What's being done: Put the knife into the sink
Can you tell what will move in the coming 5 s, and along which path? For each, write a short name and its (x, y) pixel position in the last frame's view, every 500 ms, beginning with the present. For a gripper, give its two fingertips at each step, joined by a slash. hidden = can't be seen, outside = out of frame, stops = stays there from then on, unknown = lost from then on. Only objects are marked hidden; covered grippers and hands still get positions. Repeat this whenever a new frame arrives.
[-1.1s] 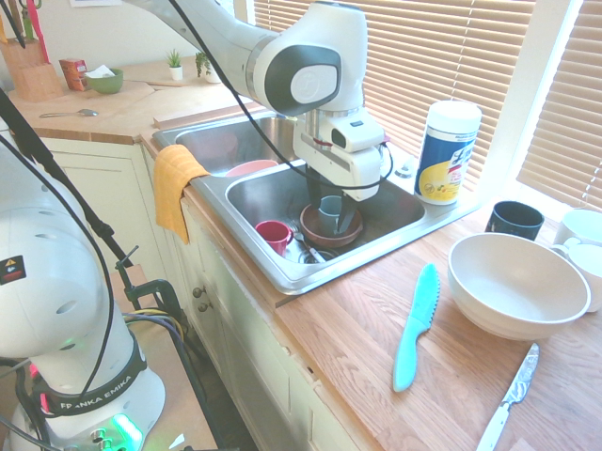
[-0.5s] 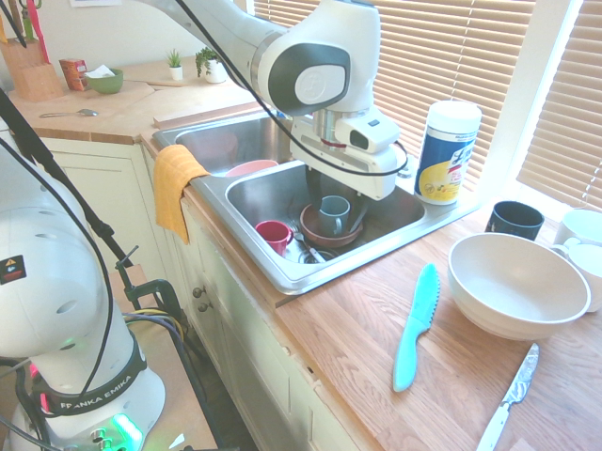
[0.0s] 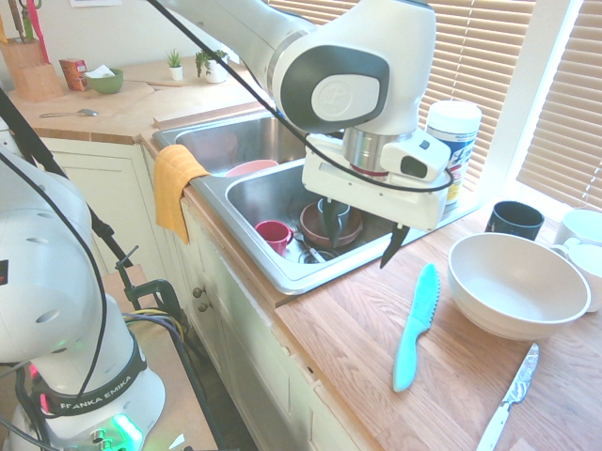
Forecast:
turquoise plastic knife: (417, 327) (417, 327) (417, 327) (417, 327) (417, 327) (417, 327) (415, 327) (407, 326) (387, 303) (389, 252) (375, 200)
gripper: (384, 263)/(339, 244) (406, 314)/(355, 294) (432, 355)/(378, 332) (432, 341)/(380, 320) (436, 337)/(385, 317) (431, 337)/(390, 320) (422, 338)/(400, 328) (411, 336)/(403, 332) (386, 299)/(378, 295) (395, 267)/(388, 263) (375, 202)/(369, 199)

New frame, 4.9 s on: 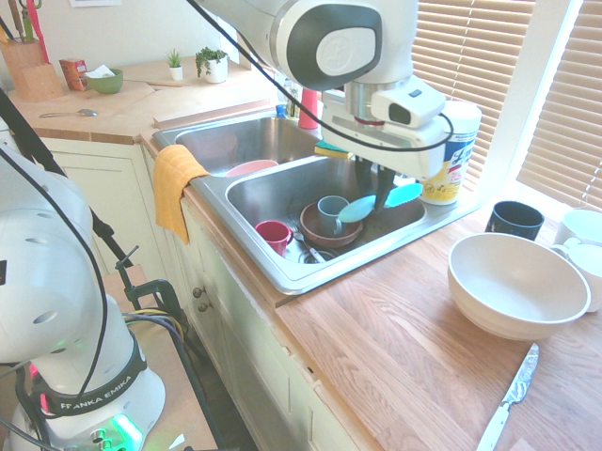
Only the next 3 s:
turquoise plastic knife: (380, 202) (346, 186) (328, 202) (330, 230) (327, 248) (328, 253) (328, 257)
gripper: (383, 209)/(376, 206) (342, 185)/(338, 182) (322, 202)/(319, 200) (323, 233)/(320, 230) (321, 248)/(319, 245) (320, 258)/(318, 256) (321, 260)/(318, 257)

